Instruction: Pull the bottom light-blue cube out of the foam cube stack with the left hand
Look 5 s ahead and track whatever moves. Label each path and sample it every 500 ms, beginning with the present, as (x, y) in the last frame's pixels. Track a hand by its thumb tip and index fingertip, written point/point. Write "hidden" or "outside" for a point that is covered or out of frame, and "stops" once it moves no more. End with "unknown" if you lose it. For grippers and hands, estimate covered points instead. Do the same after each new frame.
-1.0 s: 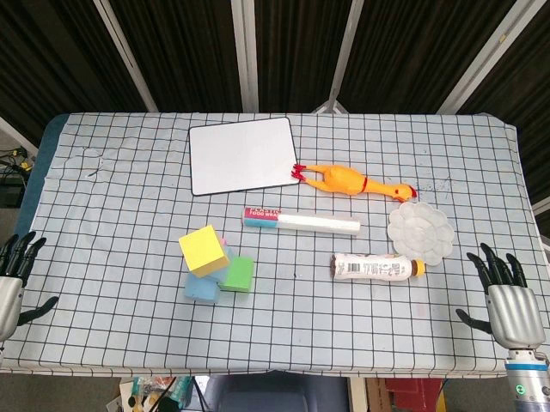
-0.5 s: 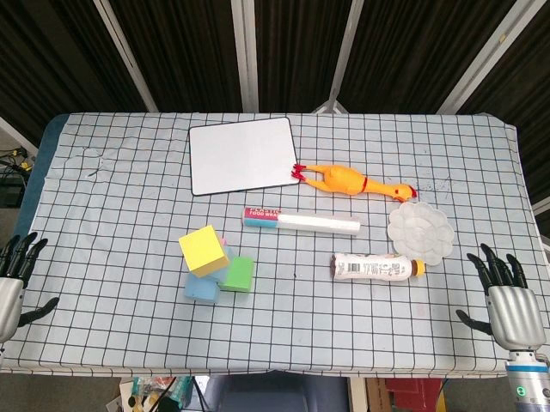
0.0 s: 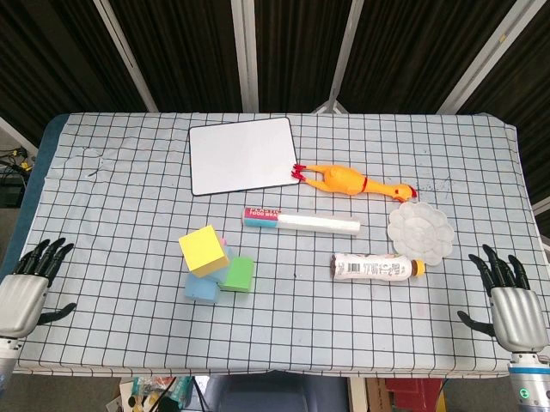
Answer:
light-blue foam cube: (203, 286) (203, 286) (204, 286) (210, 287) (220, 287) (220, 286) (215, 288) (176, 267) (125, 256) (110, 265) (130, 275)
light-blue foam cube: (213, 264) (213, 264) (214, 264) (219, 266) (233, 267) (242, 266) (245, 267) (234, 273) (225, 285) stops
yellow foam cube: (204, 251) (204, 251) (205, 251) (213, 253) (235, 254) (236, 251) (242, 253) (204, 244) (179, 239) stops
pink foam cube: (211, 251) (211, 251) (211, 251) (215, 249) (225, 244) (227, 237) stops
green foam cube: (235, 275) (235, 275) (237, 275) (244, 276) (257, 280) (260, 281) stops
left robot hand: (75, 305)/(73, 245) (123, 316)/(143, 257) (155, 314)/(179, 262) (177, 314)/(199, 262) (195, 306)/(217, 256) (204, 306)/(223, 262) (207, 302)/(224, 268) (171, 282)/(180, 246) (122, 274)/(132, 238) (108, 282)/(113, 246) (127, 291)/(134, 254)

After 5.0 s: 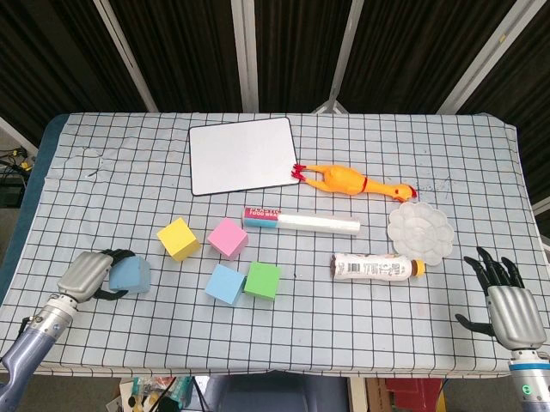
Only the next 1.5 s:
light-blue foam cube: (130, 275) (142, 291) (150, 298) (150, 298)
left robot hand: (127, 291)/(134, 254) (137, 306)/(150, 270) (135, 317)/(159, 263) (97, 304)/(101, 244)

